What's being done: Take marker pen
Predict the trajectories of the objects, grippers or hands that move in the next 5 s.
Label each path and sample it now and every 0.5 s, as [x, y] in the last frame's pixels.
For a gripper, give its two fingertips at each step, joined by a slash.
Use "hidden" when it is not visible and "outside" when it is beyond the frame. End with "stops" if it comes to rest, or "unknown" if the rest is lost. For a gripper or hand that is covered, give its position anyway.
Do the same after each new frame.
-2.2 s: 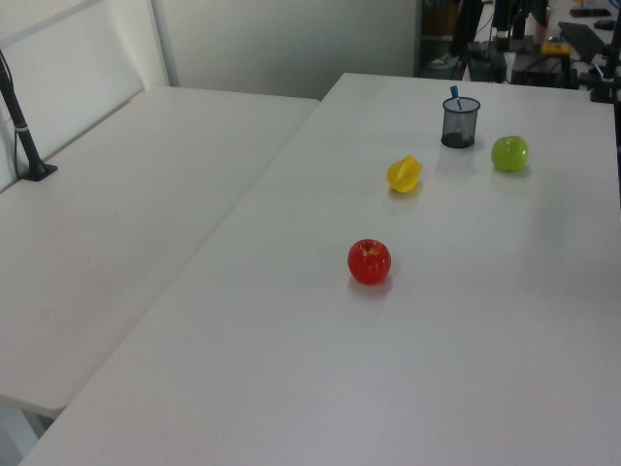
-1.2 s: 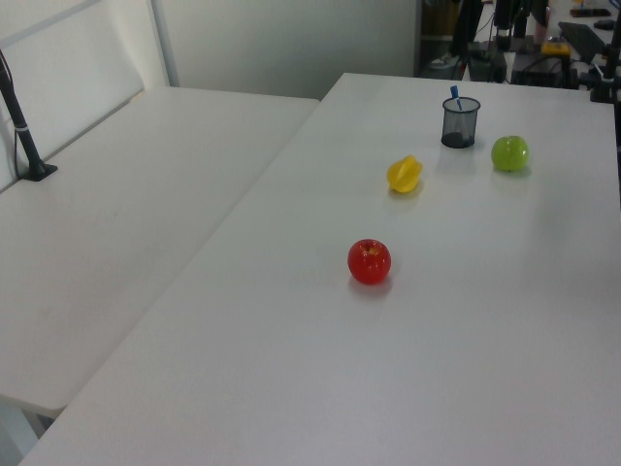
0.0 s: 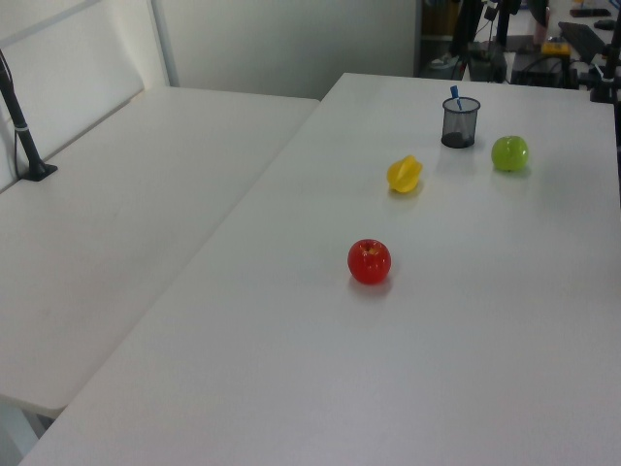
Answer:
gripper: [510, 13]/[489, 19] [508, 17]/[484, 21] [498, 29]/[473, 33] [491, 39]/[466, 42] [486, 56]/[463, 59] [476, 71]/[456, 75] [472, 77]/[454, 80] [463, 83]/[449, 86] [459, 85]/[451, 87] stops

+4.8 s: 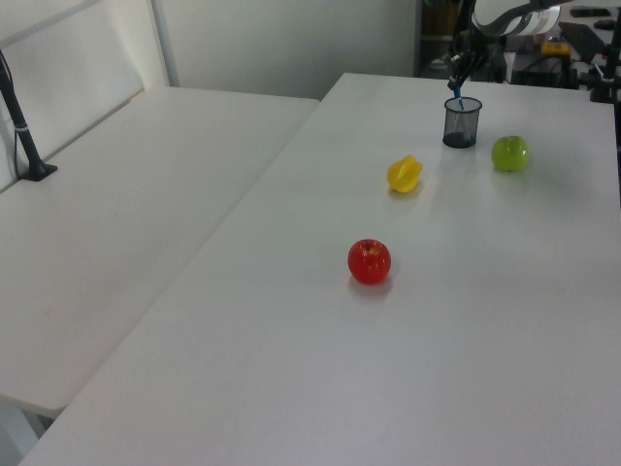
blue and white marker pen: [462, 115] [461, 113] [458, 102] [456, 80] [458, 56] [464, 64] [468, 96] [476, 132] [482, 162] [486, 189] [482, 214]
gripper: [456, 86]/[451, 87] [455, 86]/[450, 87] [452, 76]/[448, 77] [452, 49]/[447, 50] [456, 21]/[451, 21] [453, 32]/[449, 32] [450, 64]/[446, 65] [450, 108]/[447, 110] [450, 139]/[448, 142] [452, 169]/[450, 172] [448, 197]/[446, 201]

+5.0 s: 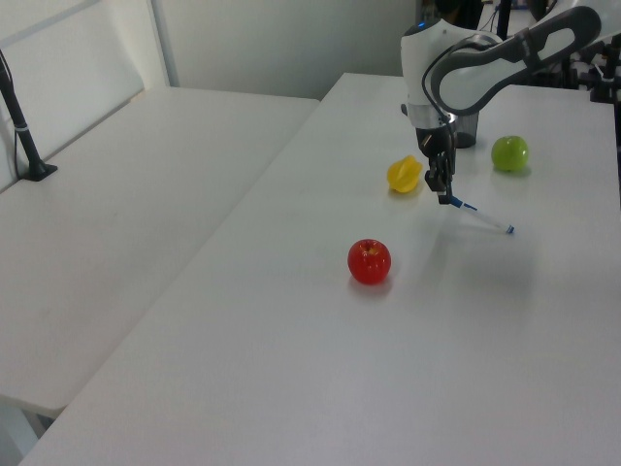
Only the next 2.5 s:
gripper: [447, 198]/[445, 202] [442, 207]/[439, 212] [445, 194]/[433, 215] [451, 135]/[432, 154] [490, 93]/[472, 110] [503, 71]/[485, 87]

